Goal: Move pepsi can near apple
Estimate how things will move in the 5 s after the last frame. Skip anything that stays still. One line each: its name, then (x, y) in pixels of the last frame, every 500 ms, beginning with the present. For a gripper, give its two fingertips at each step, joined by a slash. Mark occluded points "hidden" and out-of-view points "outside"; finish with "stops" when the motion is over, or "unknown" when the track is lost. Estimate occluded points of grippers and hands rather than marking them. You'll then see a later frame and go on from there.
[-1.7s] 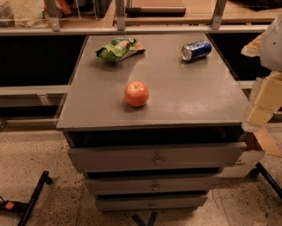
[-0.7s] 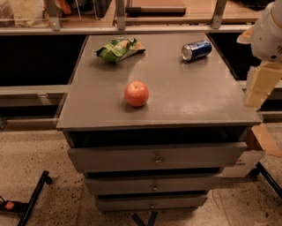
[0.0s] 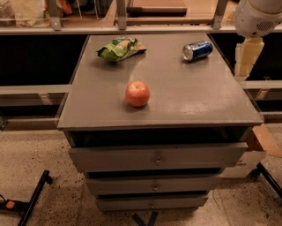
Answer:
robot gripper: (240, 79)/(226, 19) (235, 65)/(223, 8) (229, 61)/(219, 6) (223, 61)/(214, 8) (218, 60)/(209, 11) (213, 58)/(207, 15) (205, 52)/(203, 26) (202, 52)/(200, 33) (200, 55)/(198, 34) (197, 57)/(196, 35) (196, 57)/(195, 34)

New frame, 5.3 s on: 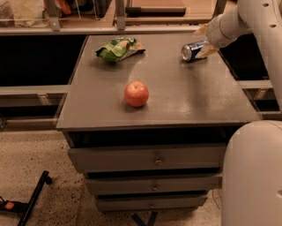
blue pepsi can: (197, 50) (197, 50) (197, 50) (197, 51) (197, 51) (196, 51) (195, 50) (195, 48) (194, 45) (194, 46) (194, 49)
robot gripper: (196, 57)/(194, 34) (196, 59)/(193, 33) (196, 60)/(192, 32) (194, 62)/(191, 35) (193, 62)/(190, 36) (192, 60)/(190, 38) (190, 60)/(189, 39) (191, 57)/(188, 36) (191, 55)/(187, 34) (192, 56)/(188, 34) (193, 59)/(188, 37)

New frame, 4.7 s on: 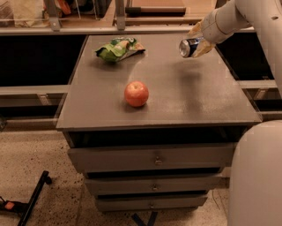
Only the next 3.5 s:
blue pepsi can: (194, 47) (194, 51) (194, 55) (191, 60) (180, 68) (172, 73) (170, 72) (169, 70)
robot gripper: (193, 56)/(188, 34) (194, 61)/(188, 39) (195, 65)/(187, 43) (193, 71)/(183, 49) (183, 79)/(172, 58) (175, 84)/(163, 63) (173, 83)/(161, 61) (171, 82)/(160, 60)

